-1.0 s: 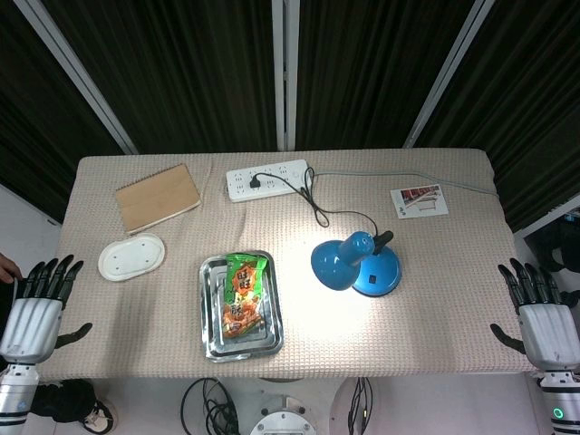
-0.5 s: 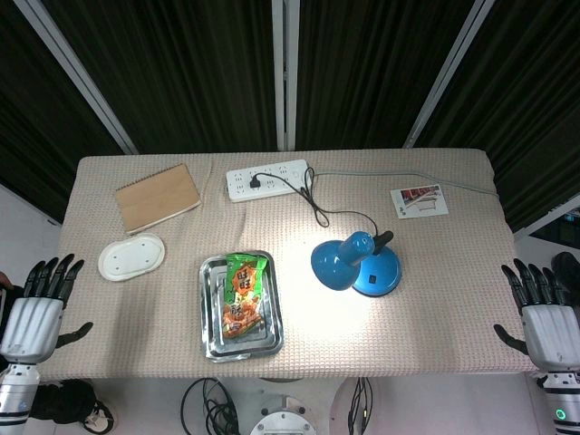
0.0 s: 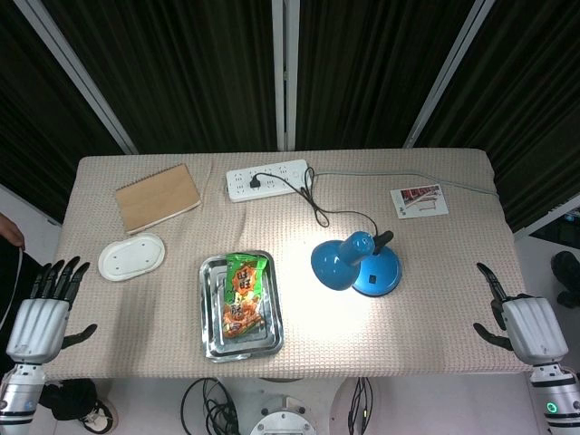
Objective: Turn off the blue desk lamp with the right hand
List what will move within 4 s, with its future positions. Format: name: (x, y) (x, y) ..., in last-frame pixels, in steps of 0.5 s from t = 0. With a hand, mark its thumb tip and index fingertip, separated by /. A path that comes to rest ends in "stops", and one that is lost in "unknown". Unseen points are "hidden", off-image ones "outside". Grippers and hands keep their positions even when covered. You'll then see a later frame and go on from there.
right robot hand: (475, 324)/(478, 264) (439, 315)/(423, 274) (408, 310)/(389, 274) (401, 310)/(381, 276) (395, 311)/(372, 277) (393, 312)/(370, 275) (389, 311)/(368, 274) (422, 303)/(407, 264) (467, 294)/(463, 248)

